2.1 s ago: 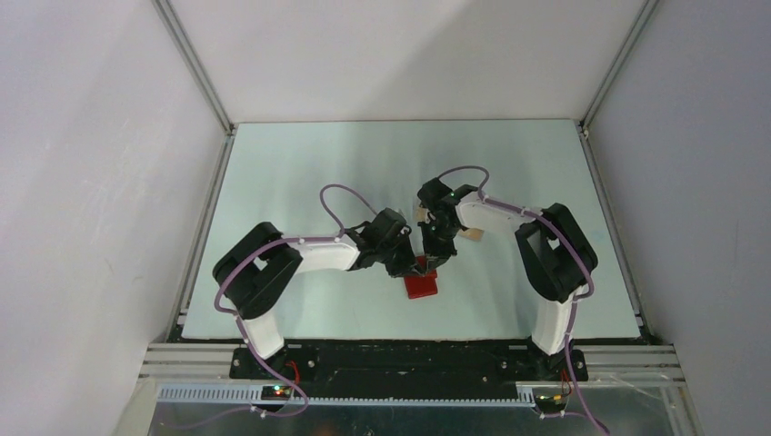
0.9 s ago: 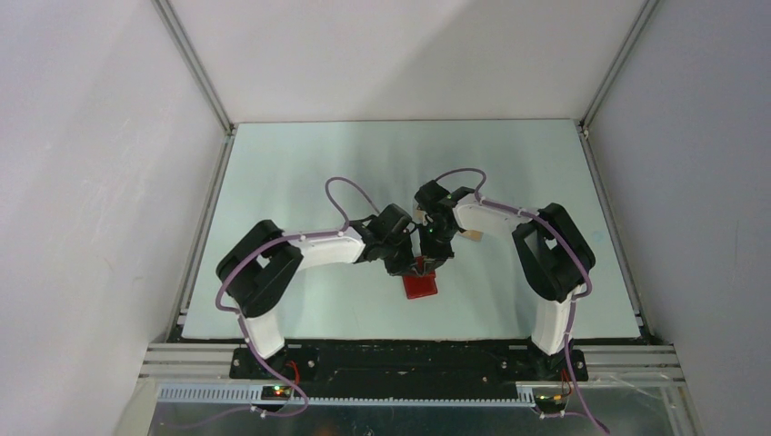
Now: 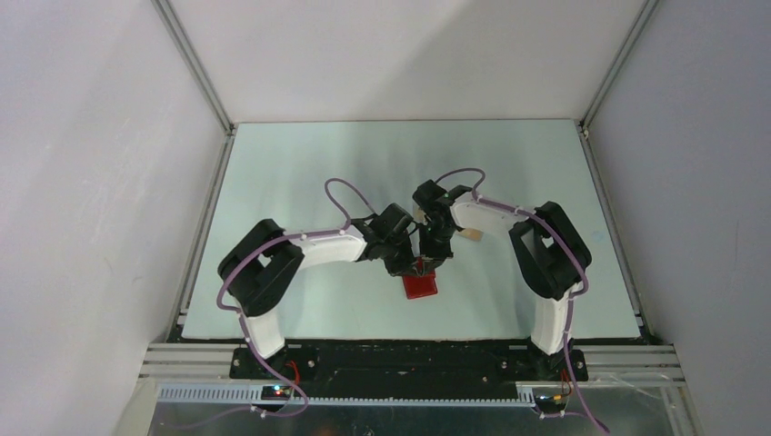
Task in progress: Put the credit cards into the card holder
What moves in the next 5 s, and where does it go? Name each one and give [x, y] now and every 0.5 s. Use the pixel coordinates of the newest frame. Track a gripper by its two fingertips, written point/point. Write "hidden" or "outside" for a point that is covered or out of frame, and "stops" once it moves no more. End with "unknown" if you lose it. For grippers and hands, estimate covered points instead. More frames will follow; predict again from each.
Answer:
robot's right gripper: [424, 274]/[424, 274] [426, 275]/[426, 275] [425, 276]/[442, 277] [428, 274]/[449, 283] [421, 270]/[436, 278] [421, 271]/[433, 277] [423, 272]/[432, 277] [422, 272]/[430, 277] [423, 273]/[430, 277] [421, 271]/[432, 277] [424, 270]/[436, 276]

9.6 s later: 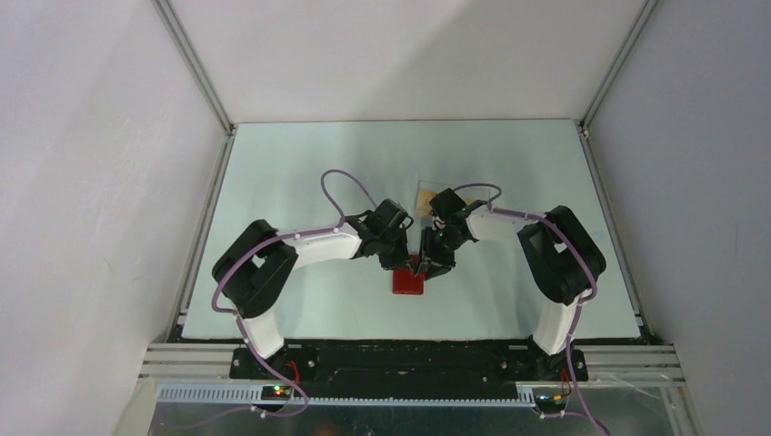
robot's left gripper: [412, 268]/[412, 268] [407, 268]/[407, 268] [408, 269]/[408, 269] [406, 269]/[407, 269] [394, 263]/[406, 262] [377, 282]/[397, 280] [380, 281]/[401, 276] [380, 280]/[397, 275] stops

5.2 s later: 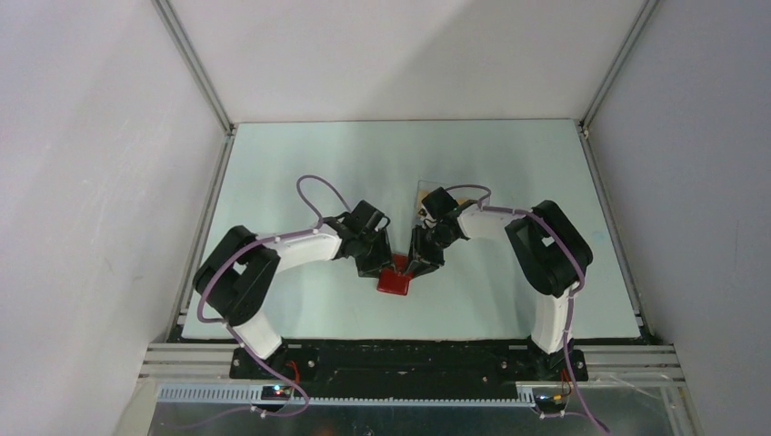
red card holder: [394, 275] [394, 275] [394, 275] [392, 275] [391, 275] [389, 276] [387, 276] [384, 278] [379, 280] [370, 283] [369, 282]
robot's left gripper: [381, 276]/[396, 271] [380, 276]/[397, 270] [381, 274]/[401, 268] [379, 274]/[398, 268] [381, 273]/[396, 270] [381, 275]/[396, 271] [381, 275]/[395, 272] [372, 274]/[390, 268] [368, 274]/[385, 269] [356, 273]/[376, 267] [346, 274]/[366, 267]
robot's right gripper: [404, 275]/[410, 277] [403, 275]/[410, 277] [403, 275]/[409, 277] [400, 276]/[407, 278] [400, 276]/[406, 278] [399, 277]/[406, 280] [399, 279]/[406, 281] [393, 281]/[400, 283] [388, 282]/[395, 284] [378, 284]/[397, 287] [379, 280]/[399, 288]

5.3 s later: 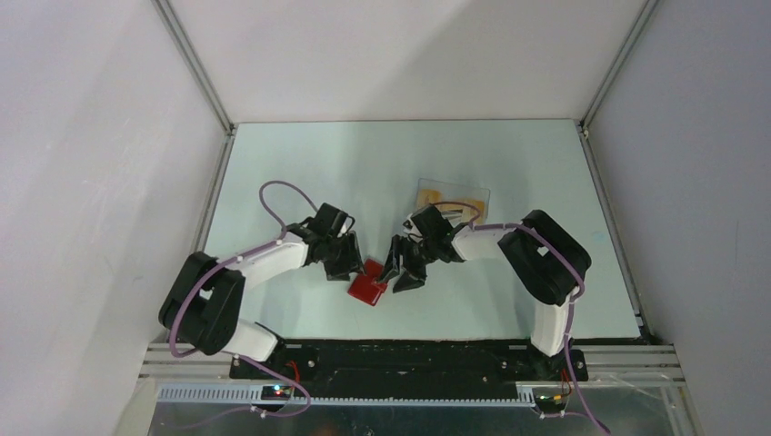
robot's left gripper: [350, 277]/[365, 273] [361, 286]/[369, 282] [367, 288]/[374, 284] [363, 283]/[378, 277] [367, 266]/[377, 263] [377, 273]/[384, 271] [381, 274]/[384, 273] [384, 274]/[384, 274] [379, 273]/[379, 273] stops

